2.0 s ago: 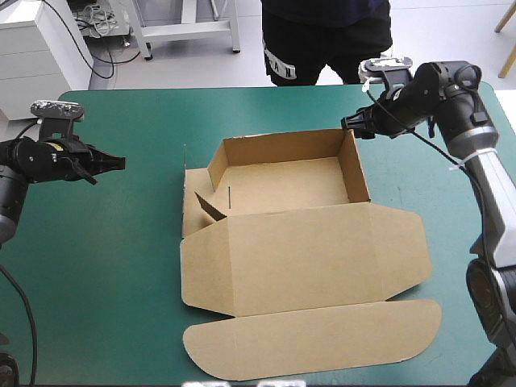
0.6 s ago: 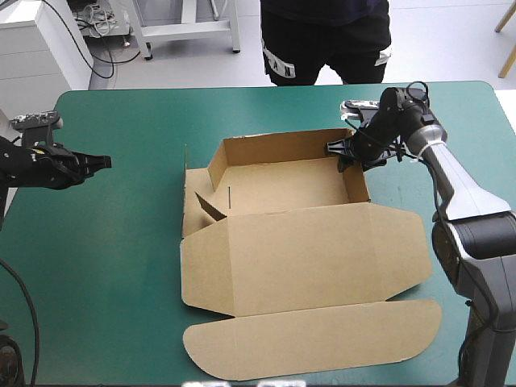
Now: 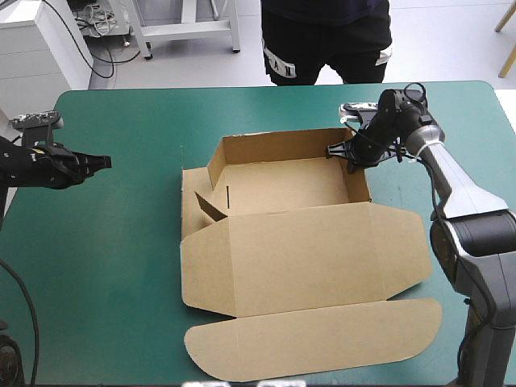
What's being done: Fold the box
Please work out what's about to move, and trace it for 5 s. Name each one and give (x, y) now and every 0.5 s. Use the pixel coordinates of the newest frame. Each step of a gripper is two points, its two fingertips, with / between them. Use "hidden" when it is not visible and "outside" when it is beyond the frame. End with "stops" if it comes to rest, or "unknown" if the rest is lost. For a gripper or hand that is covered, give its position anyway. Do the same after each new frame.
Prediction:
brown cardboard box: (301, 254) (300, 248) (297, 221) (294, 209) (281, 225) (268, 229) (250, 239) (246, 244) (244, 249) (242, 253) (242, 256)
left gripper: (84, 169)/(81, 160) (91, 170)/(88, 157) (121, 171)/(118, 150) (150, 163)/(149, 155) (158, 159)/(157, 152) (163, 158)/(162, 151) (168, 158)/(167, 150) (169, 168)/(167, 161) (169, 179)/(165, 174) (167, 190)/(163, 185) (160, 193)/(152, 192)
right gripper: (349, 173)/(356, 172) (352, 166)/(359, 166) (362, 138)/(370, 138) (364, 124)/(373, 124) (340, 136)/(348, 135) (323, 141)/(330, 140) (301, 150)/(308, 150) (293, 154)/(300, 154) (286, 158)/(293, 157) (281, 161)/(288, 160) (288, 164)/(295, 164)

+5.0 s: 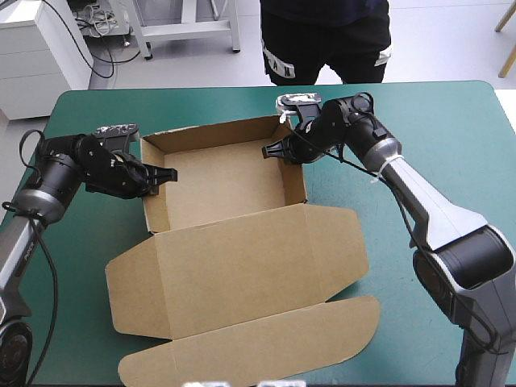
brown cardboard box: (240, 256) (254, 261) (260, 278) (260, 278) (260, 277) (260, 277) (260, 277) (260, 277) (260, 277) (265, 274) (286, 262)
left gripper: (158, 193)/(150, 192) (182, 192)/(174, 192) (200, 203)/(194, 202) (205, 204)/(192, 202) (220, 201)/(185, 195) (217, 167)/(185, 169) (180, 114)/(165, 142) (129, 151)/(114, 180) (115, 258)/(101, 294) (121, 317)/(108, 351) (120, 321)/(107, 355)
right gripper: (285, 164)/(293, 163) (312, 172)/(319, 172) (326, 198)/(332, 198) (324, 198)/(335, 197) (316, 193)/(344, 190) (317, 179)/(346, 177) (322, 162)/(354, 163) (323, 167)/(354, 167) (320, 183)/(349, 182) (323, 195)/(348, 193) (343, 183)/(357, 181)

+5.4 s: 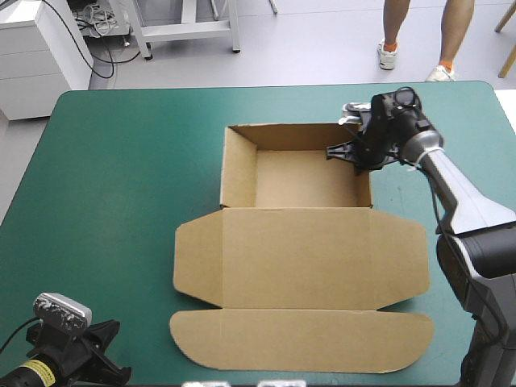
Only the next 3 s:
brown cardboard box: (301, 254) (406, 232) (455, 234) stops
right gripper: (356, 175)/(364, 173) (484, 175)/(491, 176) outside outside outside (479, 248)/(506, 255) (454, 295)/(492, 299)

